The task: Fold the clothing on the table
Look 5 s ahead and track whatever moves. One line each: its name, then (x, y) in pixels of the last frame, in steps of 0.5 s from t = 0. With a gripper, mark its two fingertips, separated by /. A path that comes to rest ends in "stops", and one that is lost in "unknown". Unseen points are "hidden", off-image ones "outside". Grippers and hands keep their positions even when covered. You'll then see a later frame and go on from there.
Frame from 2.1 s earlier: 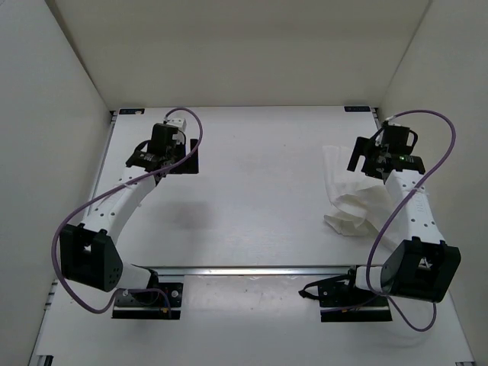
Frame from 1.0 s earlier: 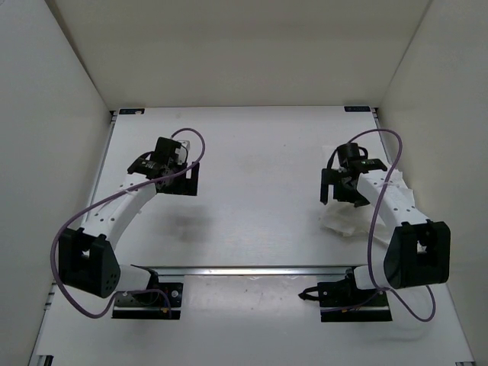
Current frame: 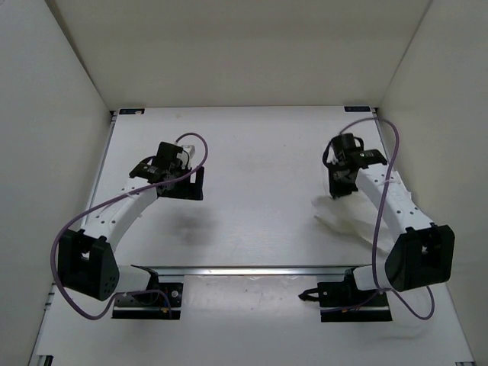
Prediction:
white pleated skirt: (364, 198) (246, 131) (255, 187) (255, 187) (255, 187) (254, 186) (254, 197) (254, 197) (254, 197) (246, 204) (239, 219)
robot's left gripper: (178, 195)/(202, 197) (163, 155)/(189, 156) (183, 178)/(208, 182) (219, 174)/(238, 179) (238, 194)/(238, 194) (230, 199)/(230, 199) (237, 232)/(237, 232) (193, 167)/(212, 168) (222, 183)/(222, 183) (227, 218)/(227, 218) (191, 191)/(208, 190)
robot's right gripper: (335, 196)/(337, 196) (297, 123)/(299, 123) (307, 198)/(332, 203) (309, 181)/(315, 182) (290, 203)/(291, 203) (305, 199)/(306, 199) (302, 181)/(303, 181) (297, 159)/(317, 160) (300, 180)/(305, 181) (285, 175)/(287, 175) (272, 169)/(291, 169)

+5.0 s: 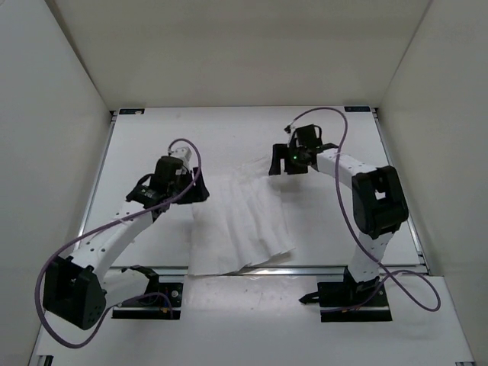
white pleated skirt: (239, 219) (239, 219) (239, 219) (239, 217) (240, 193) (251, 148) (228, 168) (178, 206) (219, 176) (228, 196) (231, 202)
robot's left gripper: (192, 195)/(209, 194) (183, 192)/(200, 188) (184, 186)/(200, 180) (199, 177)/(202, 176) (203, 171)/(203, 171) (205, 82)/(205, 82) (197, 181)/(197, 181) (203, 152)/(203, 152) (219, 81)/(219, 81) (229, 235)/(229, 235) (222, 234)/(222, 234)
robot's right gripper: (270, 173)/(288, 172) (269, 156)/(286, 155) (266, 160)/(280, 159) (267, 158)/(273, 158) (271, 155)/(272, 155) (303, 72)/(305, 72) (312, 188)/(313, 188) (294, 155)/(301, 155) (291, 167)/(304, 168) (299, 184)/(316, 187) (262, 185)/(278, 182)

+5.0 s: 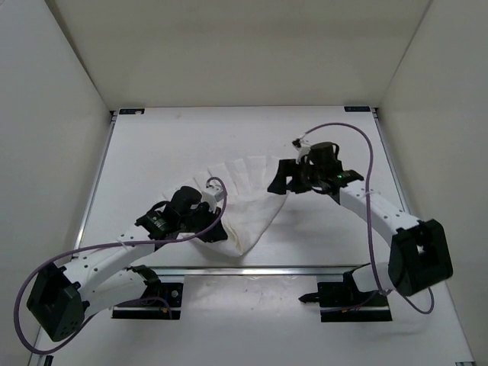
white pleated skirt: (231, 202) (227, 203) (226, 203) (226, 203) (230, 194) (237, 177) (259, 182) (258, 160) (271, 123) (260, 188) (255, 203)
robot's left gripper: (227, 236)/(227, 236) (206, 237)/(206, 237) (206, 238)/(206, 238) (206, 238)/(206, 238) (205, 239)/(205, 239) (197, 206)/(197, 206) (203, 148)/(203, 148) (207, 110)/(207, 110) (221, 90)/(221, 90) (210, 171)/(210, 171) (205, 188)/(205, 188)
robot's right gripper: (268, 189)/(285, 187) (234, 196)/(244, 186) (223, 212)/(231, 200) (219, 198)/(227, 187) (222, 202)/(223, 200) (255, 160)/(256, 159) (297, 168)/(299, 167) (311, 129)/(313, 128) (299, 88)/(301, 88) (299, 185)/(301, 184) (293, 188)/(294, 188)

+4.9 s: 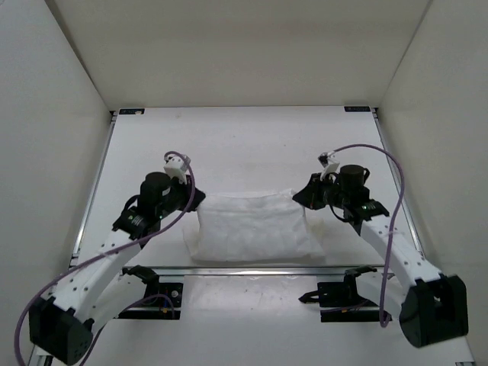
white pleated skirt: (254, 227) (261, 122) (264, 173) (259, 207) (257, 213) (258, 203) (257, 203) (257, 203) (255, 196) (252, 182) (249, 189)
robot's left gripper: (203, 194)/(203, 194) (219, 92)/(219, 92) (221, 160)/(221, 160) (211, 201)/(211, 201) (214, 190)/(214, 190) (196, 167)/(217, 167) (216, 202)/(216, 202) (215, 208)/(215, 208) (221, 203)/(221, 203) (243, 196)/(243, 196) (246, 194)/(246, 194)
robot's right gripper: (295, 196)/(296, 196) (300, 97)/(302, 96) (299, 171)/(300, 170) (297, 204)/(298, 204) (294, 186)/(295, 186) (300, 165)/(319, 166) (299, 199)/(321, 200) (301, 204)/(311, 204) (305, 196)/(306, 195) (265, 162)/(266, 161) (248, 199)/(249, 198)

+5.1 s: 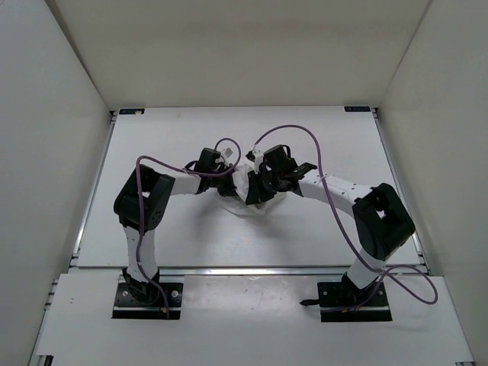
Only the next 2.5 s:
robot's left gripper: (246, 194)/(246, 194) (231, 189)/(232, 189) (217, 155)/(219, 154) (235, 199)/(235, 199) (226, 206)/(226, 206) (186, 186)/(211, 187)
robot's right gripper: (246, 203)/(247, 202) (245, 180)/(258, 175) (263, 186)/(264, 186) (255, 188)/(256, 187) (262, 180)/(268, 180) (283, 162)/(304, 160)

